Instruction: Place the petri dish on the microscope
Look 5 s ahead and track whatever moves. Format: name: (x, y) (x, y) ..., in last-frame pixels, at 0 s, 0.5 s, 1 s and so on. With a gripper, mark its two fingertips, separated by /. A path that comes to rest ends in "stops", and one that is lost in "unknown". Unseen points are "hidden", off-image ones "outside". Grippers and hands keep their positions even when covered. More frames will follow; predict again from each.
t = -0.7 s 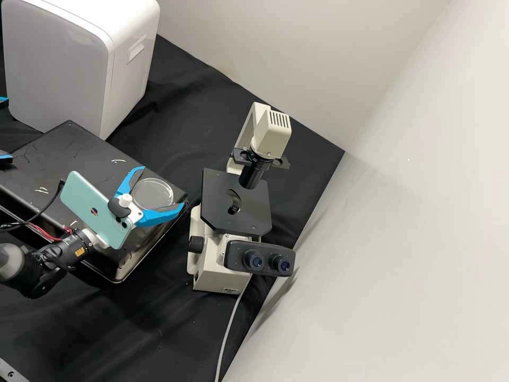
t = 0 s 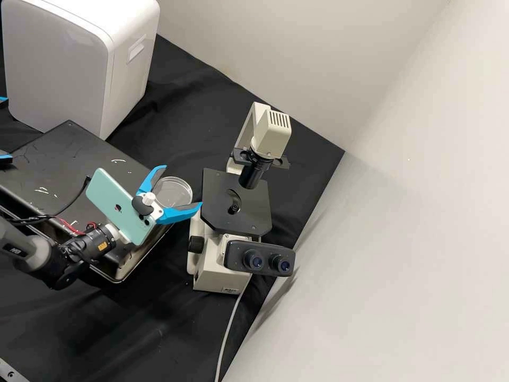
clear round petri dish: (172, 193) (186, 194) (200, 195) (213, 194) (224, 191) (229, 189) (225, 186) (222, 184) stops
right blue gripper: (166, 166)/(203, 203) (181, 167)/(216, 204) (196, 169)/(230, 205) (209, 168)/(241, 203) (220, 166)/(251, 200) (225, 165)/(255, 198) (220, 161)/(251, 193) (214, 158)/(248, 190) (209, 160)/(247, 196) (204, 166)/(244, 207) (201, 169)/(242, 213)

